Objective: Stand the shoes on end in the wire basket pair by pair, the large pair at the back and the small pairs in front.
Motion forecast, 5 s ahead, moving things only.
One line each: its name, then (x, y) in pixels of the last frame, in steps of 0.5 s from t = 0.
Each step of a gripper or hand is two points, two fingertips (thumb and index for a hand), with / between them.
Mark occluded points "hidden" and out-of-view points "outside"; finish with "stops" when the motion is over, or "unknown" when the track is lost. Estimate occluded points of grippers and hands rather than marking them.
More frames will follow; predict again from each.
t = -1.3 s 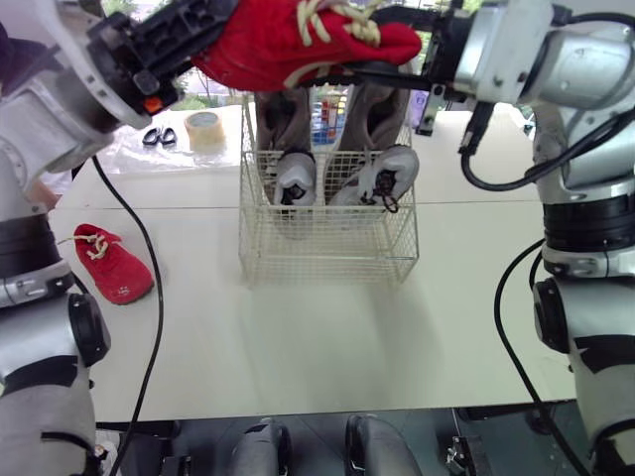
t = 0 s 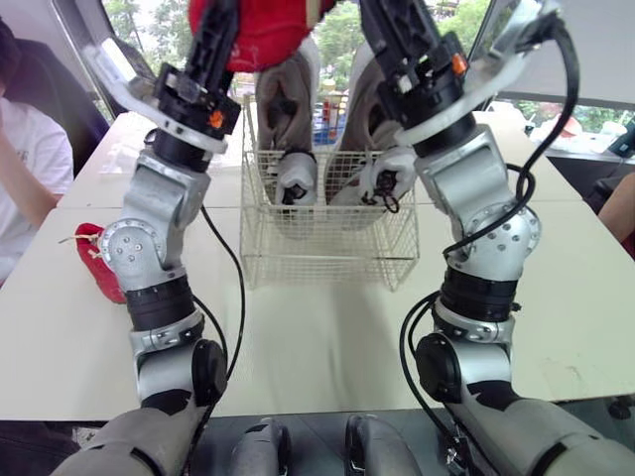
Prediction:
small red shoe with cream laces: (273, 15) (293, 32) (298, 28) (317, 12) (416, 107) (390, 200) (373, 218) (354, 231) (341, 234) stops
small red shoe with cream laces: (113, 265) (113, 265) (113, 265) (113, 265) (114, 264) (119, 261) (119, 261) (119, 261) (119, 261) (118, 261) (155, 145)
left gripper: (228, 0)/(240, 8) (249, 21)/(253, 34) (268, 48)/(262, 56) (287, 91)/(273, 97) (253, 172)/(217, 173) (235, 172)/(198, 175) (198, 157)/(159, 165) (130, 170)/(98, 171) (67, 219)/(46, 205) (92, 238)/(77, 227) (127, 123)/(116, 110)
right gripper: (355, 0)/(345, 0) (365, 0)/(352, 0) (375, 0)/(362, 0) (382, 0)/(369, 0) (454, 54)/(455, 31) (412, 182)/(412, 150) (418, 182)/(415, 133) (419, 211)/(404, 146) (414, 270)/(384, 195) (418, 288)/(391, 215) (413, 268)/(401, 207)
human hand: outside outside outside outside outside outside outside (10, 78)/(2, 54) (16, 77)/(3, 63) (14, 81)/(1, 72) outside

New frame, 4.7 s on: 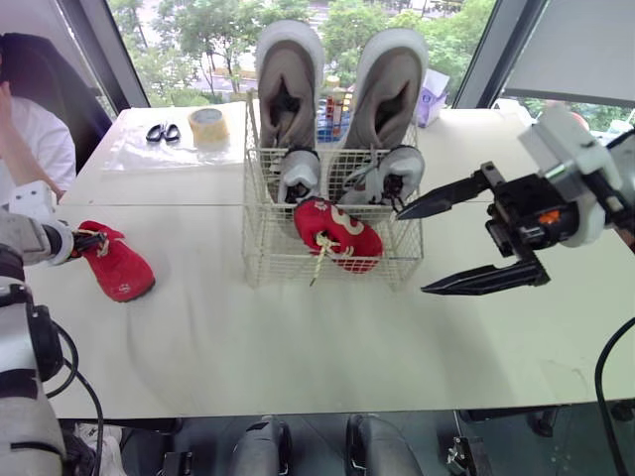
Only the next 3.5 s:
small red shoe with cream laces: (117, 262) (181, 67) (231, 130) (275, 179) (295, 177) (271, 190) (280, 209) (288, 224)
left gripper: (105, 239)/(96, 233) (142, 46)/(129, 28) (215, 105)/(202, 88) (277, 151)/(263, 135) (294, 145)/(280, 131) (268, 167)/(259, 153) (279, 213)/(257, 189) (288, 250)/(256, 217)
right gripper: (420, 290)/(395, 218) (409, 254)/(406, 200) (402, 238)/(401, 188) (396, 226)/(398, 178) (397, 225)/(402, 178) (396, 232)/(401, 185) (394, 239)/(398, 194) (392, 244)/(396, 200)
human hand: (8, 82)/(0, 69) outside outside (17, 83)/(0, 76) (16, 79)/(0, 67) (29, 93)/(3, 83) (36, 88)/(8, 68) (43, 84)/(12, 57)

